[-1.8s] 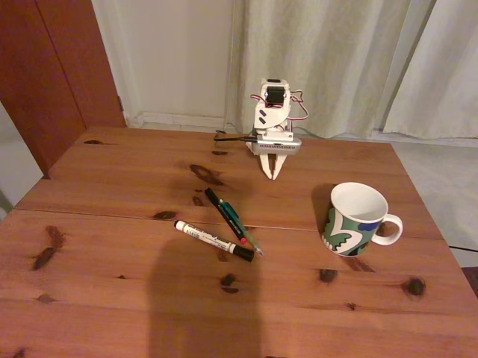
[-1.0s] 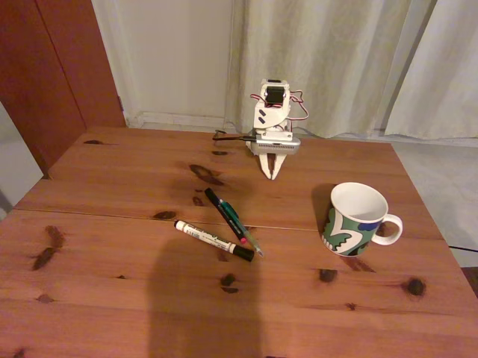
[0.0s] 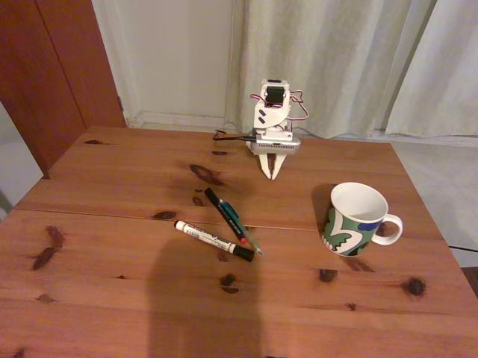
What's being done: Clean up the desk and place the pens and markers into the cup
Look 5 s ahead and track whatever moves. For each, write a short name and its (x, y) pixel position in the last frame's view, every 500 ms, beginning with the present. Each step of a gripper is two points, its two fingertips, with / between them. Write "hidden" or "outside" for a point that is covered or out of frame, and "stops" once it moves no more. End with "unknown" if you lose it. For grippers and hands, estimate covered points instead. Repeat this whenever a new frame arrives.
gripper: (270, 178)/(270, 178) (270, 178)/(270, 178) (270, 172)/(270, 172) (271, 171)/(271, 171) (261, 215)/(261, 215) (234, 217)/(233, 217) (217, 211)/(217, 211) (221, 212)/(219, 212) (230, 214)/(221, 213) (237, 213)/(228, 213) (236, 213)/(228, 212)

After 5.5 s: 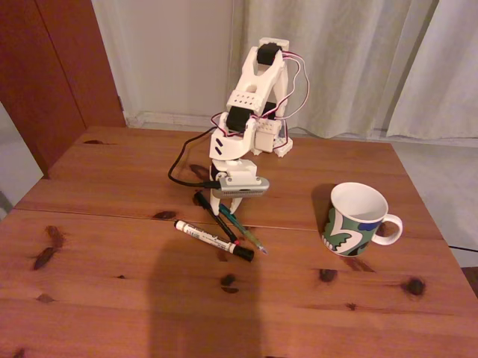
green translucent pen: (241, 227) (245, 225) (245, 226) (245, 232) (264, 201) (316, 158) (360, 149) (377, 157) (370, 171) (357, 188) (362, 203)
white marker with black cap: (214, 240) (214, 240) (209, 245) (202, 251) stops
gripper: (228, 217)/(220, 216) (235, 216)/(227, 216) (237, 215)/(234, 215) (236, 221)/(233, 221) (261, 199)/(257, 199) (319, 164)/(313, 164) (367, 153)/(362, 154) (376, 168)/(371, 170) (370, 182)/(366, 184) (358, 192)/(354, 193) (358, 192)/(353, 194)

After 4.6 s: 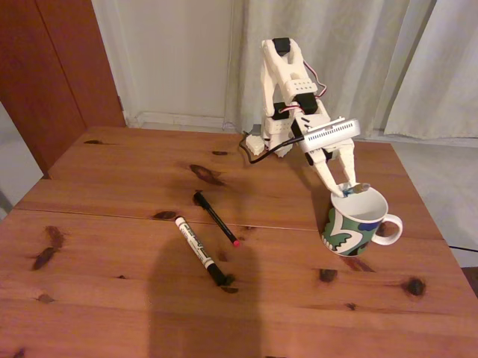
green translucent pen: (356, 189) (364, 207) (367, 217) (362, 217) (358, 217) stops
gripper: (358, 192)/(353, 194) (358, 193)/(350, 195) (350, 186)/(346, 188) (292, 195)/(292, 195) (238, 206)/(238, 206) (220, 215)/(220, 215) (217, 216)/(216, 216) (217, 218)/(209, 217) (213, 216)/(205, 215) (221, 215)/(213, 215) (221, 215)/(213, 215)

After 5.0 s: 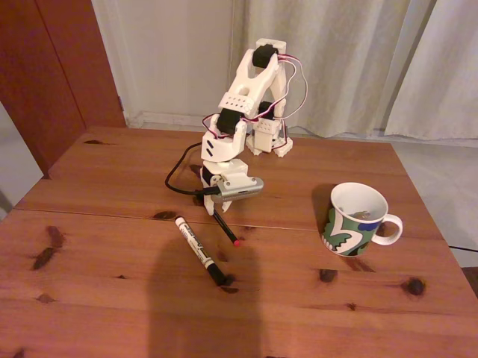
black pen with red end: (218, 219) (223, 218) (251, 205) (295, 183) (340, 162) (364, 158) (367, 187) (362, 210) (356, 206) (350, 199) (347, 198)
gripper: (221, 215)/(213, 215) (221, 214)/(219, 215) (232, 212)/(230, 212) (296, 199)/(293, 199) (344, 166)/(341, 167) (374, 164)/(370, 165) (377, 191)/(373, 193) (368, 215)/(364, 216) (367, 210)/(364, 211) (358, 196)/(355, 197) (355, 198)/(351, 199)

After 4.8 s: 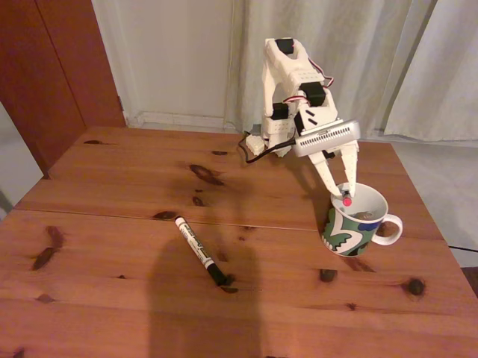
black pen with red end: (347, 198) (347, 198) (347, 204) (347, 210) stops
gripper: (355, 198)/(351, 199) (355, 198)/(351, 199) (349, 203)/(339, 206) (351, 189)/(341, 192) (270, 205)/(270, 205) (216, 220)/(216, 220) (191, 226)/(191, 226) (189, 218)/(188, 218) (193, 215)/(192, 215) (192, 222)/(192, 222) (204, 229)/(204, 229)

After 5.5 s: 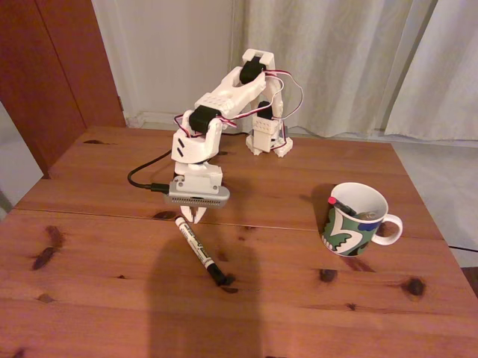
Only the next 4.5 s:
white marker with black cap: (201, 251) (201, 251) (201, 251) (201, 251) (201, 251) (201, 251) (198, 253) (191, 256) (184, 260) (187, 258)
gripper: (192, 224)/(192, 224) (195, 222)/(195, 222) (189, 235)/(189, 235) (189, 236)/(182, 236) (195, 237)/(186, 237) (196, 237)/(187, 237) (196, 236)/(194, 236) (198, 239)/(191, 239) (195, 241)/(184, 241) (195, 232)/(184, 232)

